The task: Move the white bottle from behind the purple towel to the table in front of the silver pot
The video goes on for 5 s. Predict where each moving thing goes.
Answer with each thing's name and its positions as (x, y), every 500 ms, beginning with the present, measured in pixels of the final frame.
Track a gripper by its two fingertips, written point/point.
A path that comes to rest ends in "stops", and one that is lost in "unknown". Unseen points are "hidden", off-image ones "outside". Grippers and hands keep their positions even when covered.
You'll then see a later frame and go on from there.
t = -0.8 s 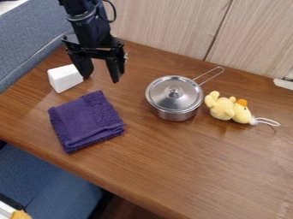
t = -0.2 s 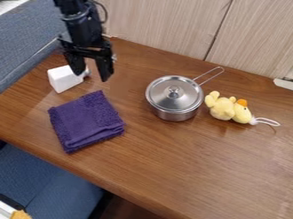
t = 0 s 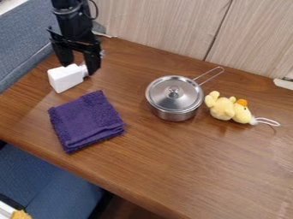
white bottle: (67, 77) (67, 77) (67, 77) (67, 77) (68, 78) (69, 79) (71, 77) (94, 63) (135, 92) (162, 130) (170, 155)
black robot gripper: (67, 66)/(91, 75) (59, 62)/(82, 71) (54, 62)/(76, 70) (54, 66)/(73, 75) (59, 74)/(74, 82) (62, 77)/(76, 85) (65, 74)/(79, 82) (87, 59)/(103, 68) (128, 86)/(142, 99) (156, 123)/(166, 141) (166, 148)/(173, 166)

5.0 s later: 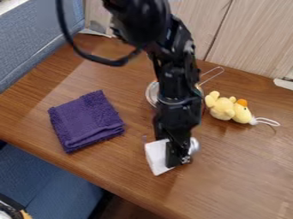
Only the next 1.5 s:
black robot gripper: (166, 148)/(173, 166) (165, 141)/(175, 162) (164, 134)/(178, 157) (164, 127)/(180, 153)

